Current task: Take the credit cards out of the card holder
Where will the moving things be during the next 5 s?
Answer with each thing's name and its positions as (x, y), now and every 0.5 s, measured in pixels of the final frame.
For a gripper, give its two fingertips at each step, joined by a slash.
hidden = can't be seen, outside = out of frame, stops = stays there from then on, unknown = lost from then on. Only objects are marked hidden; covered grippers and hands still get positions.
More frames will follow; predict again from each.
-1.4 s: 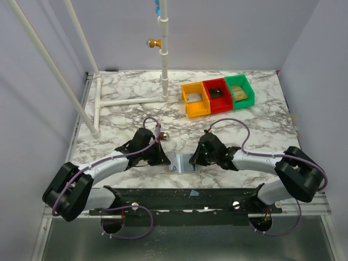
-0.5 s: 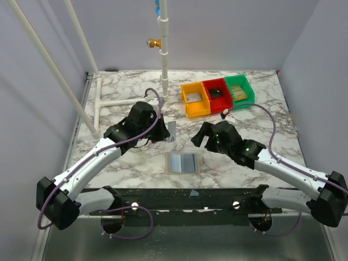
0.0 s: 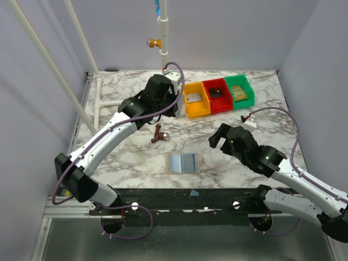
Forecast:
silver credit card: (181, 108) hidden hidden hidden hidden hidden hidden hidden hidden (194, 98) (194, 98)
robot's left gripper: (178, 108)/(178, 108) (191, 86)/(191, 86) (195, 85)/(195, 85) (190, 86)/(190, 86) (191, 90)/(191, 90) (189, 89)/(189, 89) (187, 91)/(187, 92) (186, 91)/(187, 92) (183, 72)/(196, 85) (170, 93)/(187, 104) (159, 131)/(177, 136)
robot's right gripper: (211, 138)/(228, 144) (222, 137)/(240, 145) (229, 134)/(247, 142) (231, 136)/(249, 144) (227, 136)/(246, 144) (225, 135)/(244, 142) (224, 134)/(243, 142) (223, 134)/(242, 142) (220, 134)/(239, 141) (214, 137)/(232, 143) (203, 142)/(221, 147)

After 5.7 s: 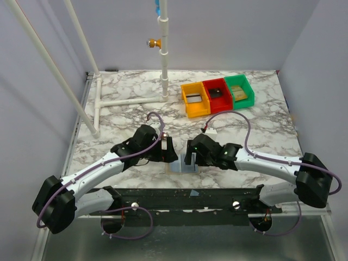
robot's left gripper: (163, 157)/(178, 158) (168, 156)/(182, 157) (181, 155)/(195, 155) (190, 160)/(204, 160) (192, 162)/(206, 161) (189, 161)/(201, 160) (190, 158)/(203, 158) (186, 160)/(201, 159) (182, 161)/(197, 160) (181, 160)/(195, 159) (177, 158)/(191, 155)
robot's right gripper: (186, 159)/(203, 160) (186, 158)/(204, 160) (195, 161)/(212, 164) (201, 162)/(219, 167) (202, 162)/(219, 167) (203, 160)/(221, 166) (206, 155)/(223, 161) (201, 152)/(217, 159) (192, 152)/(206, 158) (189, 147)/(199, 155) (183, 144)/(191, 154)

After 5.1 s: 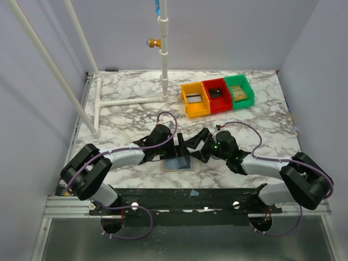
tan card holder with blue sleeves: (178, 162) (178, 162) (177, 161) (173, 161) (170, 160) (171, 161) (171, 161) (171, 161) (167, 160) (165, 159) (164, 158)
black credit card: (184, 160) (184, 160) (183, 160) (180, 160) (176, 160) (176, 160) (177, 160) (177, 160) (173, 160) (171, 159) (170, 159)
robot's left gripper: (176, 157)/(190, 154) (176, 157)/(190, 154) (174, 157)/(187, 155) (171, 157)/(183, 155) (165, 158)/(176, 158) (165, 157)/(174, 158) (156, 150)/(166, 149) (152, 154)/(162, 153) (151, 157)/(161, 156) (151, 159)/(160, 158) (152, 161)/(162, 160)
robot's right gripper: (182, 144)/(190, 153) (181, 144)/(187, 154) (178, 146)/(183, 156) (178, 149)/(185, 159) (175, 149)/(182, 159) (172, 144)/(181, 155) (164, 144)/(175, 153) (159, 151)/(171, 159) (152, 152)/(164, 160) (147, 148)/(159, 155) (144, 148)/(156, 155)

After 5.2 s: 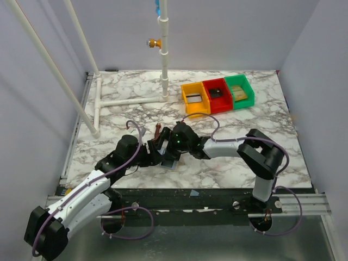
tan card holder with blue sleeves: (164, 158) (164, 158) (167, 158) (170, 161) stops
black credit card: (169, 159) (170, 159) (172, 158) (176, 160) (178, 161) (178, 161) (178, 161) (177, 161) (176, 161) stops
robot's left gripper: (155, 159)/(164, 158) (161, 159)/(167, 158) (166, 160)/(168, 160) (173, 164)/(175, 164) (169, 163)/(171, 162) (168, 162)/(169, 161) (169, 162)/(170, 161) stops
robot's right gripper: (150, 148)/(162, 155) (163, 147)/(175, 155) (174, 147)/(187, 153) (179, 151)/(192, 154) (177, 156)/(186, 155) (174, 159)/(183, 157) (179, 156)/(187, 155) (182, 158)/(183, 157) (180, 159)/(181, 159) stops

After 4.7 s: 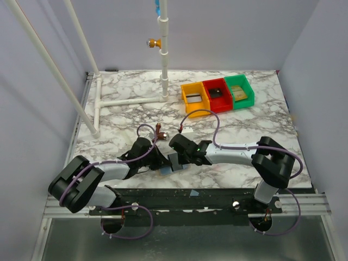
black credit card: (175, 162) (174, 162) (174, 162) (174, 162) (173, 163) (171, 163) (169, 164) (165, 164) (162, 164) (163, 156) (173, 143)
robot's left gripper: (172, 164)/(172, 164) (170, 164)/(170, 164) (170, 164)/(170, 164) (169, 164)/(169, 164) (169, 164)/(169, 164) (167, 165)/(167, 165) (165, 165)/(165, 165) (161, 166)/(161, 166) (159, 165)/(159, 165) (160, 157)/(160, 157) (170, 146)/(170, 146)
robot's right gripper: (180, 159)/(180, 159) (179, 159)/(179, 159) (180, 158)/(180, 158) (180, 158)/(180, 158) (181, 158)/(181, 158) (181, 158)/(181, 158) (181, 158)/(181, 158) (182, 158)/(182, 158) (183, 158)/(183, 158) (174, 150)/(191, 148) (199, 130)/(218, 134)

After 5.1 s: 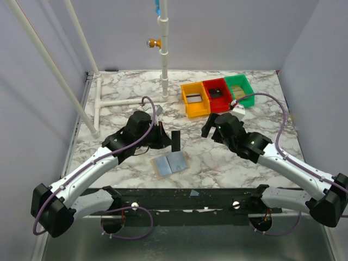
black credit card: (176, 141) (195, 110) (207, 98) (216, 92) (217, 94) (216, 98) stops
robot's left gripper: (173, 142)/(173, 142) (193, 112)/(193, 112) (207, 85)/(207, 85) (213, 82)/(213, 82) (218, 77)/(218, 77) (211, 72)/(220, 78) (206, 70)/(216, 76) (195, 78)/(206, 84) (175, 106)/(186, 110) (164, 139)/(175, 140) (157, 162)/(165, 161)
robot's right gripper: (203, 128)/(221, 134) (223, 130)/(241, 138) (237, 132)/(255, 142) (237, 133)/(255, 143) (235, 133)/(254, 143) (235, 134)/(254, 143) (234, 134)/(253, 143) (229, 133)/(248, 142) (218, 132)/(236, 138) (204, 138)/(222, 142) (189, 151)/(207, 151)

